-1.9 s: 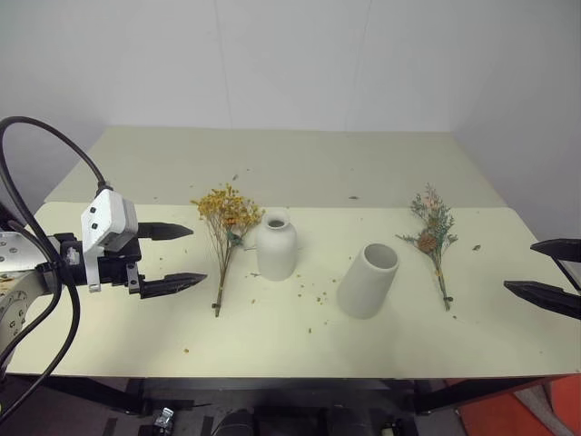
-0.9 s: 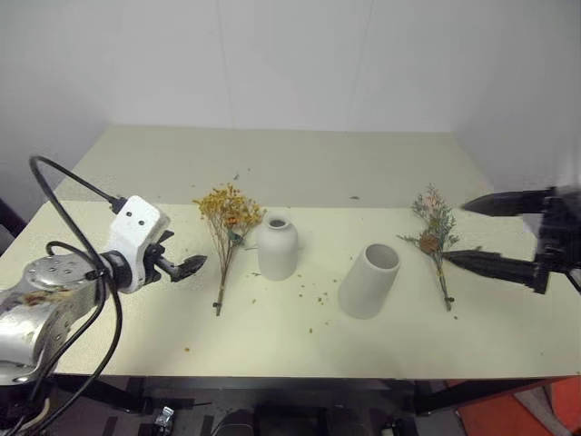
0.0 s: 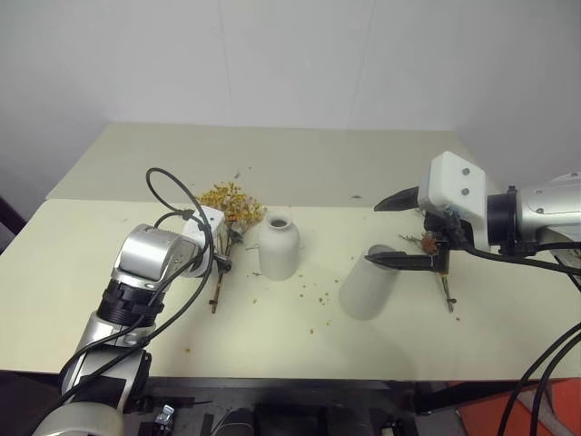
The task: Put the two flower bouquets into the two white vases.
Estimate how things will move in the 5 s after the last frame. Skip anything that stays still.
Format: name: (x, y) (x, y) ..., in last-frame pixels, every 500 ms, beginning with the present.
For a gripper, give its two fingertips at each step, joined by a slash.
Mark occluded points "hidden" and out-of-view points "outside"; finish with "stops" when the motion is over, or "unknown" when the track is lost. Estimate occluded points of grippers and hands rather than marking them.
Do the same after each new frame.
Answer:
yellow flower bouquet: (227, 234) (226, 221) (174, 102) (191, 59) (229, 67) (258, 84) (269, 102) (271, 129) (266, 152) (273, 186) (276, 187)
left gripper: (218, 253)/(226, 257) (213, 241)/(219, 245) (189, 158)/(193, 160) (219, 107)/(224, 106) (256, 120)/(260, 121) (279, 138)/(282, 141) (282, 161)/(284, 165) (282, 183)/(285, 187) (274, 180)/(284, 199) (271, 185)/(278, 220) (251, 181)/(256, 218)
right gripper: (374, 209)/(364, 257) (378, 210)/(367, 257) (372, 201)/(359, 247) (365, 195)/(345, 239) (359, 196)/(337, 239) (359, 198)/(335, 240) (361, 194)/(336, 235) (363, 191)/(338, 231) (362, 188)/(337, 229) (360, 191)/(334, 230) (367, 190)/(340, 228)

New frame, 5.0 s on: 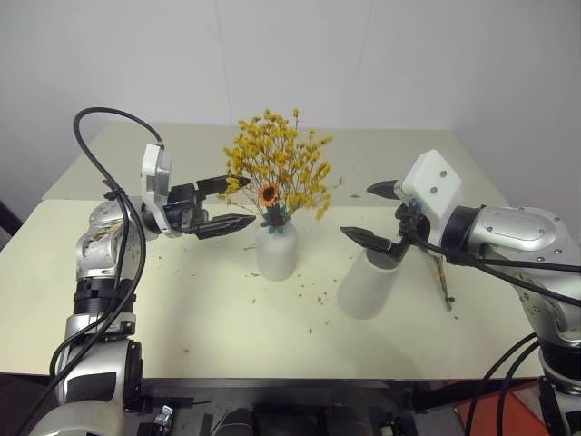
green bouquet with pine cone: (433, 239) (436, 240) (438, 241) (431, 235) (428, 233) (427, 233) (426, 233) (440, 219) (503, 135) (498, 109) (468, 133)
left gripper: (251, 181)/(256, 218) (194, 152)/(204, 199) (213, 126)/(218, 186) (280, 147)/(268, 200) (281, 174)/(260, 224) (243, 239)/(222, 286) (275, 267)/(253, 316) (281, 271)/(268, 320) (287, 267)/(280, 315) (292, 265)/(289, 312) (295, 263)/(293, 309)
right gripper: (367, 190)/(340, 228) (387, 180)/(356, 214) (421, 184)/(389, 211) (435, 218)/(412, 237) (437, 235)/(416, 250) (431, 240)/(411, 252) (424, 247)/(413, 252) (437, 232)/(432, 235) (478, 151)/(471, 153) (452, 139)/(445, 141) (414, 171)/(407, 172)

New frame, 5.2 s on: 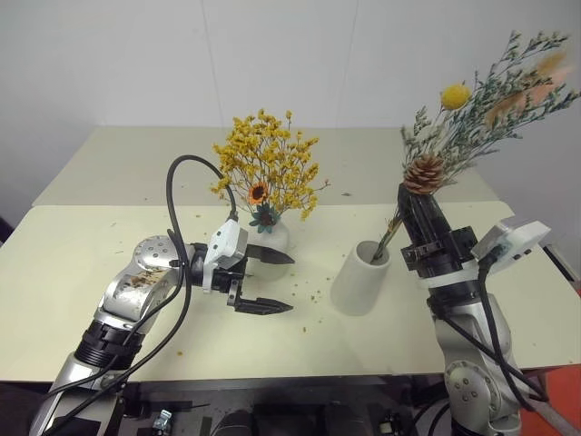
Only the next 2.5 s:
green bouquet with pine cone: (460, 145) (438, 178) (419, 210) (403, 237) stops
left gripper: (295, 262)/(293, 308) (291, 250)/(290, 296) (285, 235)/(284, 282) (269, 223)/(268, 270) (209, 219)/(211, 265) (185, 224)/(186, 269)
right gripper: (408, 183)/(400, 184) (449, 174)/(424, 179) (503, 162)/(461, 170) (544, 168)/(491, 182) (531, 250)/(496, 281) (523, 287)/(496, 327)

